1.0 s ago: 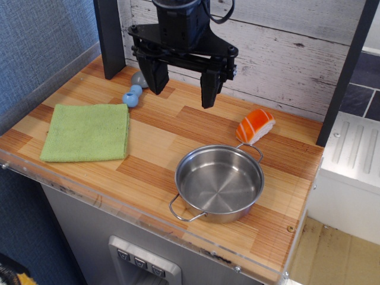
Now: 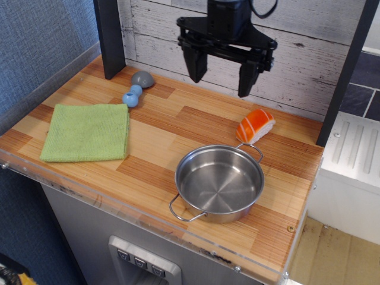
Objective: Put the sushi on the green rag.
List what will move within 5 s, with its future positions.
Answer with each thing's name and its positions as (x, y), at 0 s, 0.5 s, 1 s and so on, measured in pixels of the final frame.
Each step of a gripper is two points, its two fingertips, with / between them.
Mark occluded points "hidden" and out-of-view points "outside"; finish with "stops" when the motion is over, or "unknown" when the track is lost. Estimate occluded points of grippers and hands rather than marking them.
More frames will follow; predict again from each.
orange salmon sushi: (255, 126) (255, 126) (255, 126) (254, 126) (253, 125) (254, 118) (248, 84) (175, 70) (103, 72) (71, 94) (69, 119)
black robot gripper: (197, 82)/(243, 97) (214, 97)/(257, 113) (232, 112)/(271, 129) (234, 121)/(267, 137) (238, 126)/(263, 138) (239, 119)/(265, 131) (233, 85)/(261, 96) (158, 72)/(189, 81) (86, 77)/(119, 83) (55, 100)/(88, 103) (52, 125)/(84, 126)

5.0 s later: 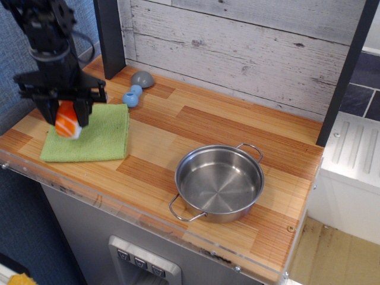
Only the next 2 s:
orange salmon sushi: (69, 119) (76, 126) (81, 128) stops
black robot gripper: (52, 125)/(84, 126) (60, 132)/(92, 134) (61, 135)/(104, 137) (59, 93)/(104, 96) (57, 65)/(103, 71)

